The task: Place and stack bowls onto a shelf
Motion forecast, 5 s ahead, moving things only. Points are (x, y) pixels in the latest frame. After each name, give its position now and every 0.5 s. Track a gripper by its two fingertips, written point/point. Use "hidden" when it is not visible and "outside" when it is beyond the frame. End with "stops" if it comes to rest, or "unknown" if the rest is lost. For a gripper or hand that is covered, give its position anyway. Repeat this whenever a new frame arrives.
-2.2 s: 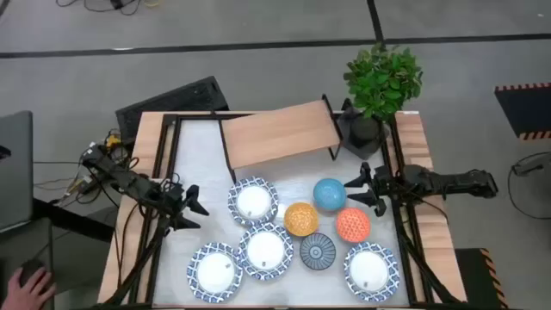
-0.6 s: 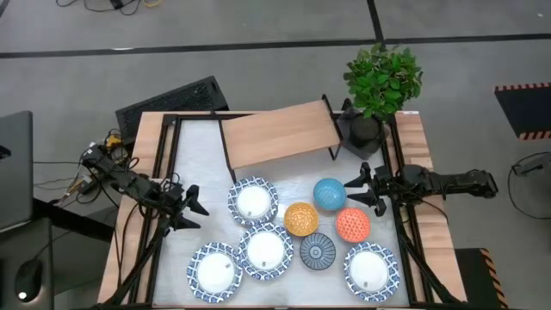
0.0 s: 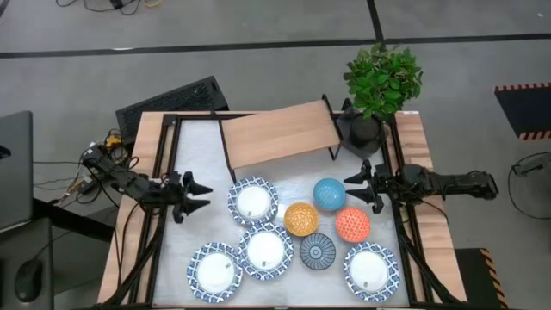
blue patterned paper bowl: (253, 201) (253, 201) (253, 201) (253, 201) (253, 201) (253, 201) (253, 201) (261, 197) (270, 191) (274, 187) (277, 183)
robot's left gripper: (212, 189)/(210, 199) (205, 170)/(202, 171) (201, 164)/(194, 163) (204, 174)/(195, 176) (210, 192)/(216, 196) (212, 183)/(218, 187) (212, 183)/(218, 188) (211, 187)/(218, 192) (211, 184)/(218, 189) stops
robot's right gripper: (345, 192)/(343, 182) (345, 191)/(342, 182) (345, 188)/(342, 183) (350, 179)/(346, 175) (345, 176)/(343, 171) (297, 197)/(301, 193) (268, 196)/(276, 193) (268, 200)/(276, 196) (277, 196)/(286, 191) (286, 191)/(295, 186) (298, 182)/(307, 177)

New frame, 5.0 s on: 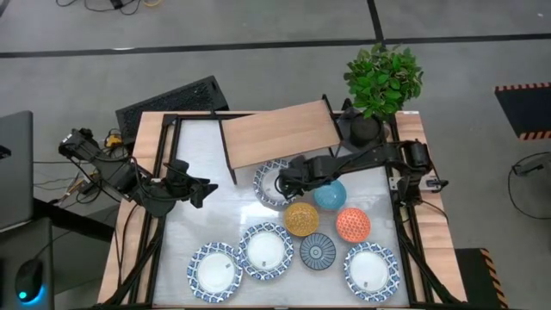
blue patterned paper bowl: (277, 183) (277, 183) (279, 184) (279, 186) (273, 192) (267, 198) (266, 200) (306, 161) (311, 135) (309, 126) (308, 121)
robot's right gripper: (298, 182)/(307, 177) (296, 179)/(306, 175) (297, 186)/(306, 181) (299, 185)/(302, 183) (292, 182)/(292, 182) (282, 185)/(282, 185) (280, 195)/(280, 195) (337, 154)/(338, 154) (330, 139)/(331, 139) (323, 129)/(324, 129) (325, 126)/(329, 128)

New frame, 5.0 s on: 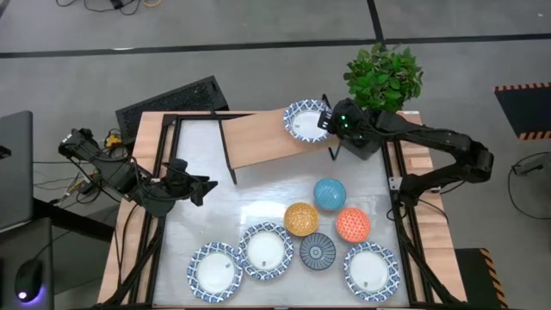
blue patterned paper bowl: (265, 251) (265, 251) (265, 251) (265, 251) (265, 251) (265, 251) (266, 251) (265, 248) (262, 238) (267, 218) (301, 160)
robot's right gripper: (325, 126)/(329, 128) (326, 127)/(335, 130) (298, 187)/(304, 181) (274, 218)/(277, 208) (264, 234)/(264, 224) (270, 230)/(271, 220) (267, 229)/(268, 219) (268, 234)/(268, 224) (266, 223)/(266, 223) (270, 195)/(271, 195) (330, 138)/(330, 138)

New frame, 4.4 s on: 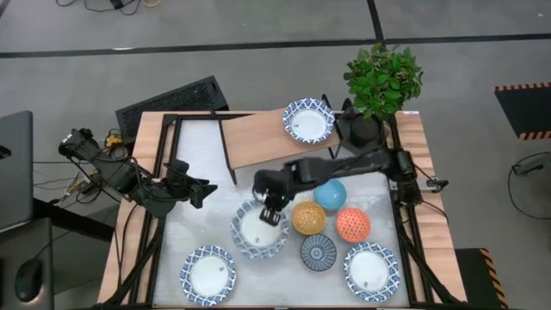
blue patterned paper bowl: (260, 229) (294, 172) (318, 125) (307, 122) (311, 115) (304, 120) stops
robot's right gripper: (267, 205)/(267, 205) (316, 148)/(316, 148) (340, 136)/(340, 136) (327, 129)/(327, 129) (329, 126)/(330, 126) (322, 127)/(323, 127) (320, 126)/(325, 128) (322, 120)/(333, 125) (354, 198)/(365, 191) (373, 239)/(380, 225) (380, 251)/(384, 238)

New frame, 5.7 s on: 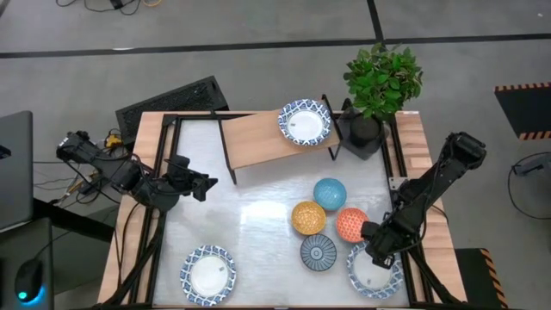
blue patterned paper bowl: (375, 270) (374, 280) (330, 234) (304, 142) (308, 112) (309, 111) (308, 113) (307, 115) (304, 122) stops
robot's left gripper: (210, 175)/(218, 179) (210, 175)/(218, 179) (210, 174)/(218, 179) (209, 169)/(217, 174) (210, 171)/(218, 176) (210, 171)/(218, 176) (210, 171)/(218, 176) (210, 172)/(218, 176) (210, 171)/(218, 176) (210, 171)/(218, 176) (210, 200)/(216, 208)
robot's right gripper: (382, 250)/(384, 246) (382, 259)/(382, 258) (354, 240)/(354, 240) (318, 140)/(318, 140) (325, 127)/(326, 127) (324, 126)/(325, 127) (322, 130)/(323, 130) (323, 128)/(324, 129) (317, 127)/(325, 132) (322, 134)/(332, 137) (299, 180)/(306, 175)

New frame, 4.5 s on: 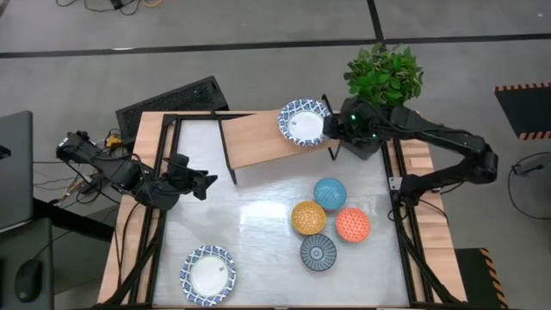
blue patterned paper bowl: (208, 276) (208, 276) (208, 276) (208, 276) (213, 273) (235, 261) (258, 245) (268, 238) (268, 238) (267, 233) (266, 226)
robot's left gripper: (210, 171)/(218, 176) (210, 200)/(216, 208) (193, 243)/(196, 257) (157, 268)/(162, 282) (164, 277)/(170, 290) (195, 276)/(201, 288) (238, 242)/(242, 253) (223, 242)/(226, 253) (223, 222)/(228, 232) (217, 211)/(223, 221) (215, 210)/(220, 220)
robot's right gripper: (322, 134)/(332, 137) (299, 180)/(306, 175) (295, 210)/(301, 201) (294, 211)/(300, 203) (295, 213)/(301, 204) (298, 218)/(303, 208) (301, 209)/(306, 199) (286, 209)/(290, 199) (275, 215)/(280, 205) (277, 223)/(280, 213) (280, 220)/(280, 220)

